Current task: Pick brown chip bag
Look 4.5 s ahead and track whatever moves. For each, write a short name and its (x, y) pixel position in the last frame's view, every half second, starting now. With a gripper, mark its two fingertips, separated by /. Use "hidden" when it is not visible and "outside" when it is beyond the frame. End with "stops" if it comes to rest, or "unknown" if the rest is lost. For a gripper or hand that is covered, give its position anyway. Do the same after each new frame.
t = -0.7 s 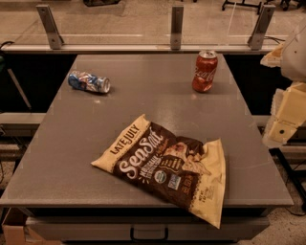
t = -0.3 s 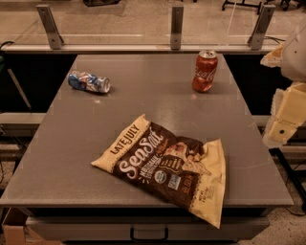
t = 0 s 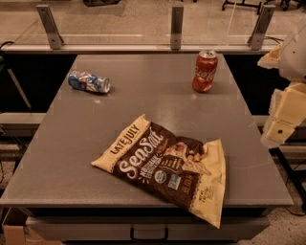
brown chip bag: (166, 165) (166, 165) (166, 165) (166, 165) (164, 164) (160, 163) (158, 161) (160, 154) (172, 138) (179, 127)
robot gripper: (258, 64)/(266, 144) (229, 91)/(241, 166) (207, 113)/(217, 184) (188, 132)/(194, 200) (179, 143)/(181, 199) (175, 148)/(175, 190) (174, 151)/(175, 184) (178, 146)/(178, 171) (193, 126)/(191, 146) (204, 112)/(200, 129)

